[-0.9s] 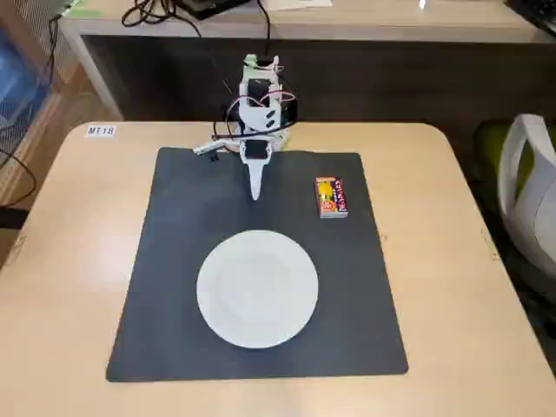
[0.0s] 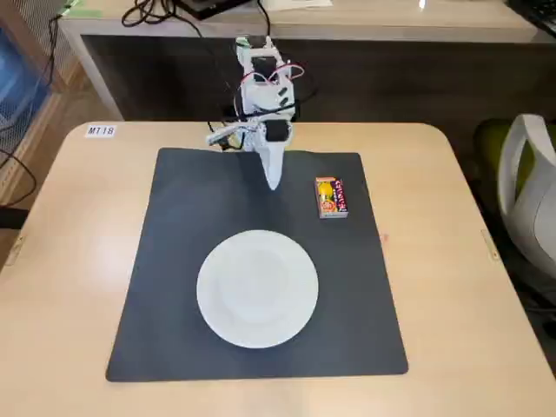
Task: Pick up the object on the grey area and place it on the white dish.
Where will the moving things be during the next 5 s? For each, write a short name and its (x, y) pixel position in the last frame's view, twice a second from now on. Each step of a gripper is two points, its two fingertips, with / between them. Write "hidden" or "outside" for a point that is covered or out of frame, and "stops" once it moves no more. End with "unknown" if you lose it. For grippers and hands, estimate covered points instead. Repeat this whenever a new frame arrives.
colorful candy box: (331, 197) (331, 197) (331, 197) (331, 197) (331, 197) (330, 196) (326, 177) (303, 235) (265, 267) (261, 276) (261, 278)
gripper: (275, 188)/(275, 188) (325, 188)/(325, 188) (328, 176)/(329, 176) (322, 179)/(351, 179) (314, 191)/(345, 193) (313, 196)/(336, 198) (317, 199)/(334, 201) (297, 231)/(313, 239) (266, 259)/(273, 275) (260, 262)/(269, 292) (258, 240)/(258, 243)

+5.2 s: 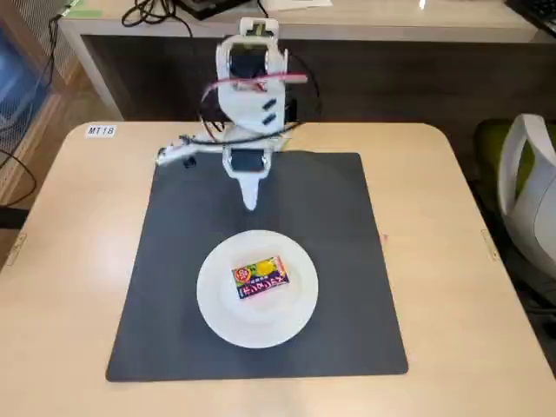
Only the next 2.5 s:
gripper: (253, 210)/(253, 210) (249, 176)/(249, 176) (253, 197)/(253, 197) stops

